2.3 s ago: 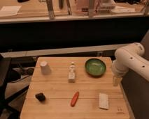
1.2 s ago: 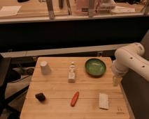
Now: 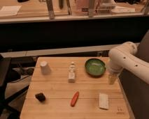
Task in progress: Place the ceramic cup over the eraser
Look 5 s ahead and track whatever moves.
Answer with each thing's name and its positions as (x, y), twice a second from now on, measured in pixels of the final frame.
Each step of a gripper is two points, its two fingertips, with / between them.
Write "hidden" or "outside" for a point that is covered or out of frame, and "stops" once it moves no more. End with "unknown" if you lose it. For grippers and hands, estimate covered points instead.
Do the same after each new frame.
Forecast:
robot's right gripper: (111, 84)/(106, 68) (105, 82)/(100, 65) (96, 78)/(90, 63) (87, 76)/(81, 61) (81, 73)/(74, 59) (77, 71)/(69, 58) (73, 70)/(64, 57) (69, 68)/(60, 56) (64, 67)/(55, 56) (61, 66)/(51, 56) (57, 66)/(47, 57)

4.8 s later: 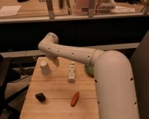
robot's right gripper: (58, 66)/(48, 56) (56, 66)/(45, 57) (54, 67)/(43, 58) (52, 67)/(41, 59) (52, 67)/(41, 59) (52, 67)/(41, 59) (52, 67)/(41, 60) (52, 67)/(41, 60) (52, 67)/(41, 60) (52, 67)/(40, 61) (50, 67)/(43, 63)

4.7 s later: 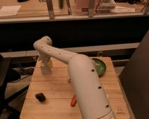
white cup: (46, 68) (46, 68) (46, 69) (48, 68) (49, 67) (49, 66) (48, 66) (47, 67) (46, 70) (44, 75) (43, 80)
robot's right gripper: (52, 67)/(41, 61) (49, 66)/(44, 63) (48, 64)/(47, 63) (49, 63)/(48, 62) (51, 62)/(50, 61) (52, 61)/(51, 60) (51, 60)/(50, 59) (51, 60)/(49, 59) (49, 63)/(48, 63) (48, 67)/(46, 67) (47, 71)/(45, 71)

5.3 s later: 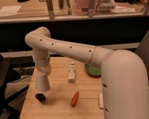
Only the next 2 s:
white cup: (43, 82) (41, 85) (41, 88) (39, 97) (40, 97)
robot's right gripper: (45, 74)/(44, 73) (43, 76)/(42, 76) (43, 78)/(41, 78) (43, 79)/(41, 79) (44, 81)/(42, 80)

